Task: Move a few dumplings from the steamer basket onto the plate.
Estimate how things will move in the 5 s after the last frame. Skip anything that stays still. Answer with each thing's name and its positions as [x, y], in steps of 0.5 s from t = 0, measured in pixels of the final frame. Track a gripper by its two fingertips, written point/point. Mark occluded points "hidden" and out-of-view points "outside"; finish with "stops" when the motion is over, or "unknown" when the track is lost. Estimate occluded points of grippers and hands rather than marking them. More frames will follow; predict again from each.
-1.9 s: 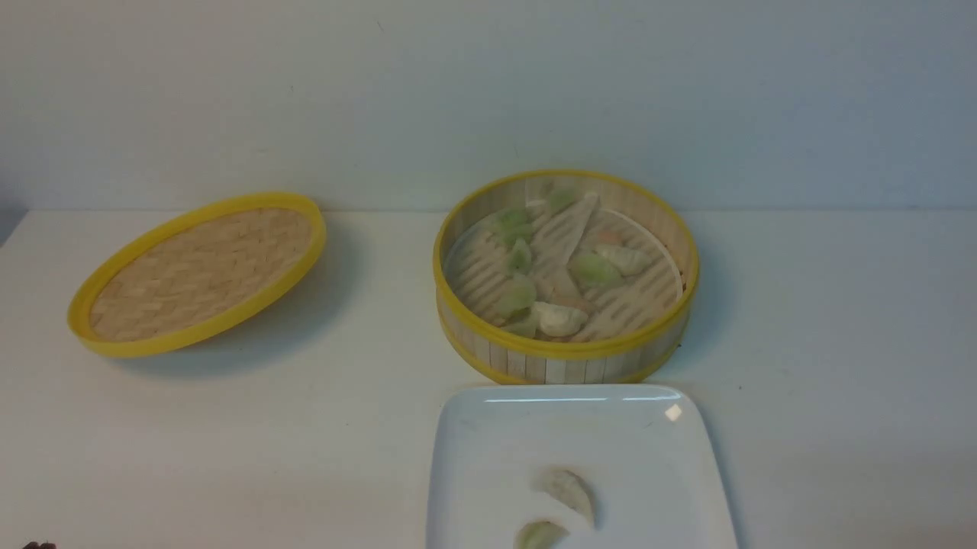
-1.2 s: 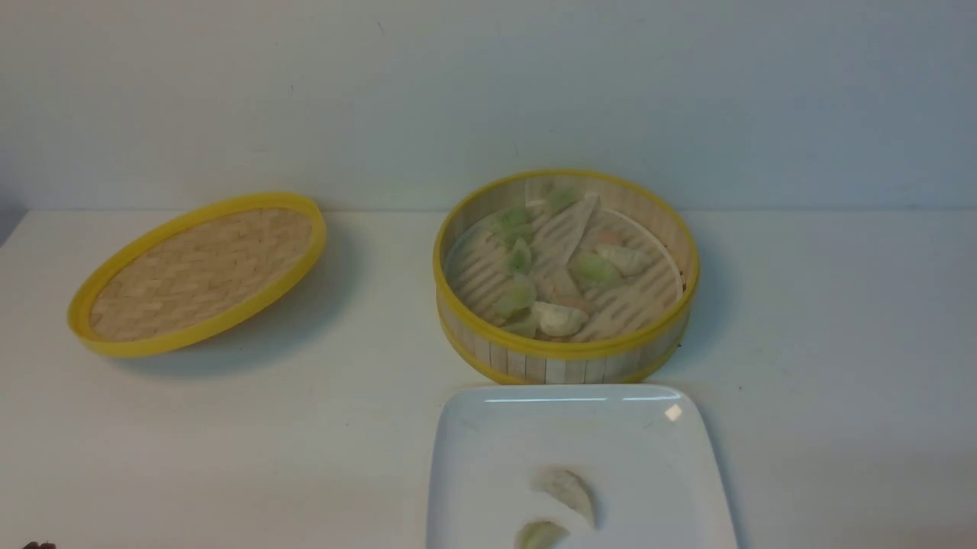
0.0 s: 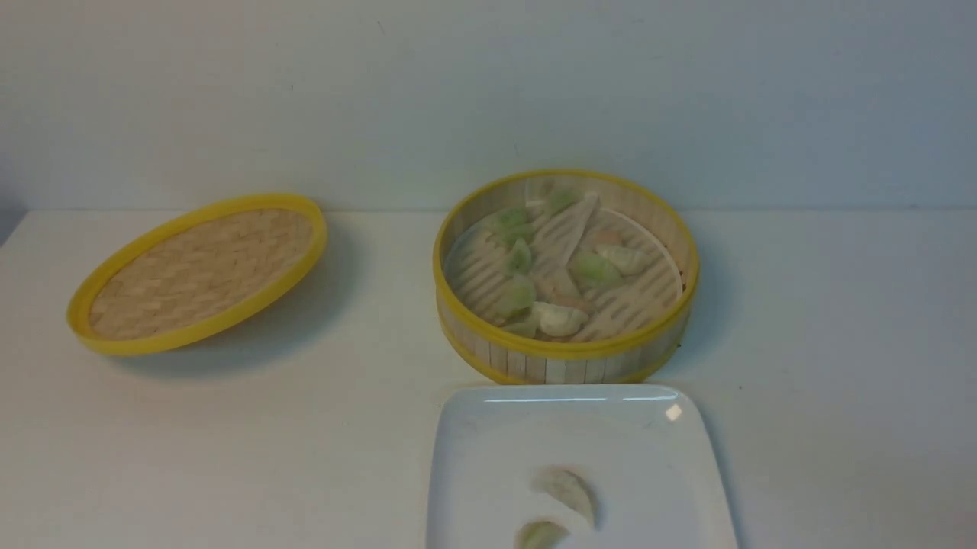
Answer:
white dumpling: [621, 259] [621, 259] [621, 259] [621, 259] [621, 259] [623, 260] [633, 254] [655, 311] [667, 495] hidden hidden
robot's left gripper: outside [203, 410]/[203, 410] [383, 403]/[383, 403] [465, 412]/[465, 412] [420, 436]/[420, 436] [411, 436]/[411, 436] [418, 438]/[418, 438] [410, 419]/[410, 419] [440, 339]/[440, 339] [487, 288]/[487, 288] [509, 263]/[515, 267]
robot's right gripper: outside outside [914, 314]/[915, 314] [694, 269]/[695, 268] [625, 213]/[632, 208] [610, 251]/[637, 230] [622, 263]/[628, 259] [647, 183]/[655, 179] [648, 482]/[655, 475] [636, 530]/[659, 513] [610, 508]/[647, 488]

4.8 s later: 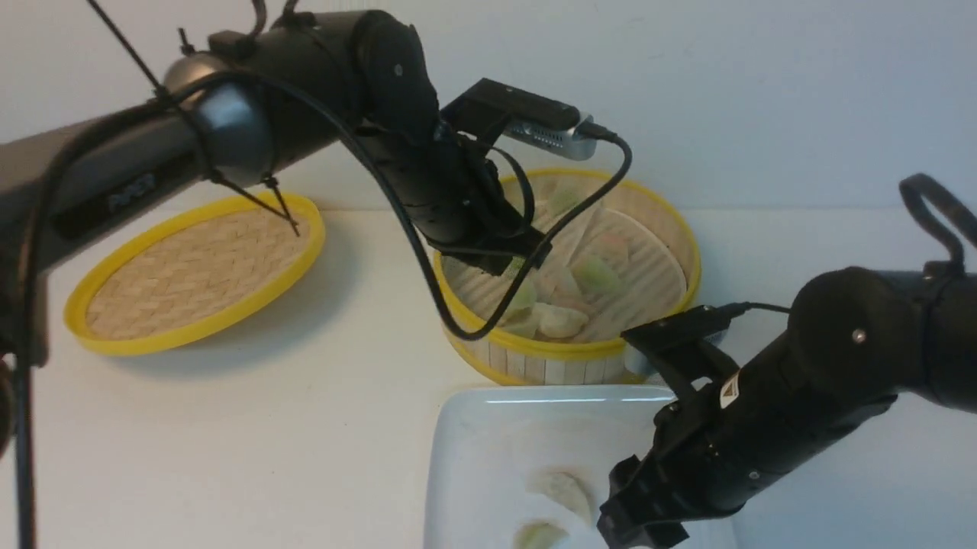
pale green dumpling: [514, 297] [514, 297] [514, 302] [507, 210] [426, 349] [485, 528] [495, 523] stops
robot's left gripper: [504, 265]/[504, 265] [498, 286]/[528, 303] [502, 299]/[523, 310] [488, 192]/[512, 206] [420, 323]/[447, 338] [459, 512]/[483, 528] [475, 496]/[510, 522] [439, 393]/[444, 398] [309, 315]/[309, 315] [151, 377]/[151, 377] [114, 371]/[114, 371]
robot's right gripper: [612, 532]/[653, 509] [623, 467]/[658, 447] [623, 463]/[658, 443] [642, 388]/[679, 377] [677, 290]/[712, 280] [684, 290]/[718, 279] [684, 289]/[718, 278] [692, 266]/[723, 258] [716, 196]/[718, 195] [620, 249]/[649, 237] [594, 280]/[619, 269]

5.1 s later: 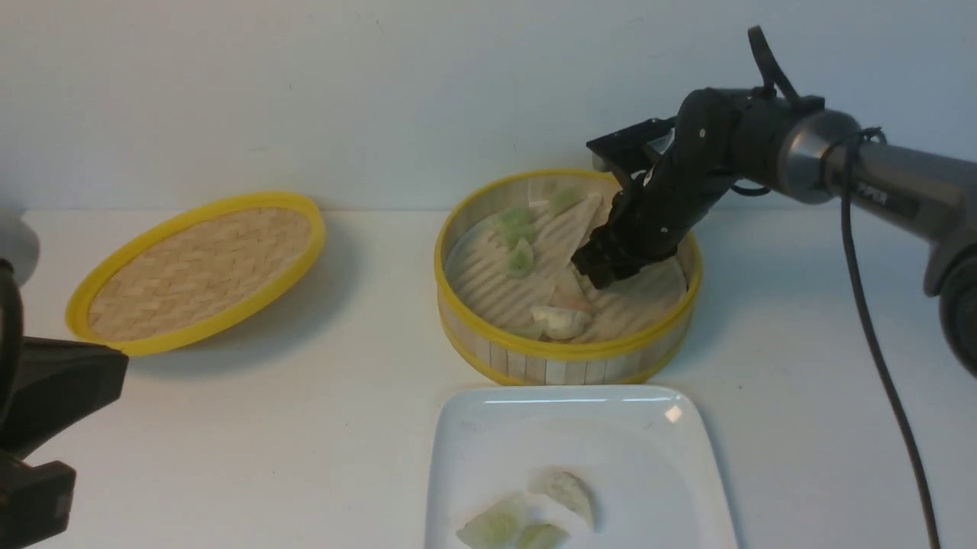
green dumpling: [598, 274] [648, 201] [695, 182] [658, 449] [645, 466] stops
robot's left gripper: [114, 370]/[114, 370] [114, 370]/[114, 370] [119, 358]/[119, 358] [120, 354]/[120, 354] [120, 355]/[120, 355] [135, 301]/[135, 301] [150, 186]/[150, 186] [150, 184]/[150, 184] [68, 248]/[68, 248] outside outside
robot's right gripper: [597, 280]/[614, 272] [634, 202]/[653, 192] [698, 184]/[723, 173] [647, 462]/[668, 447] [620, 473]/[656, 449] [737, 232]/[769, 212] outside outside outside stops

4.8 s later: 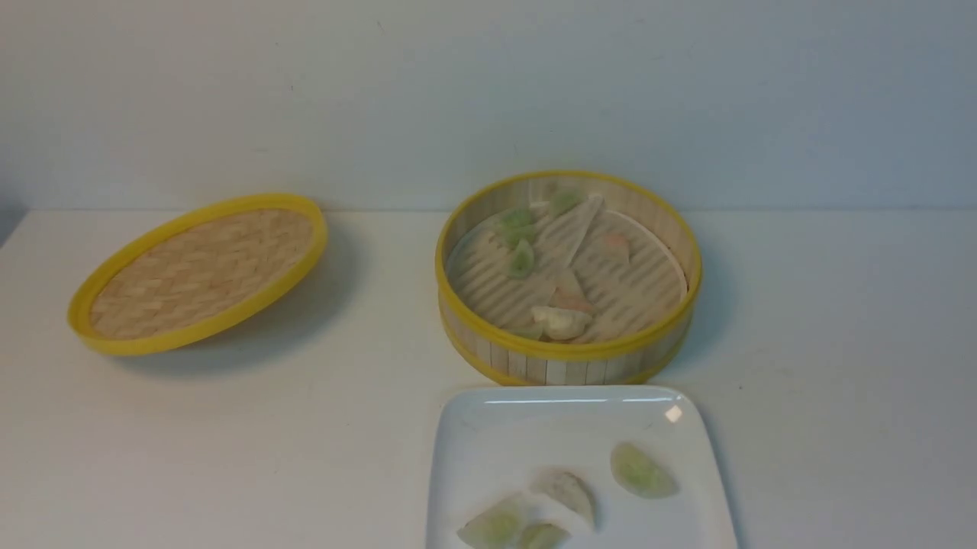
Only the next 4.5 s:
robot's left gripper: outside [31, 453]/[31, 453] outside stops

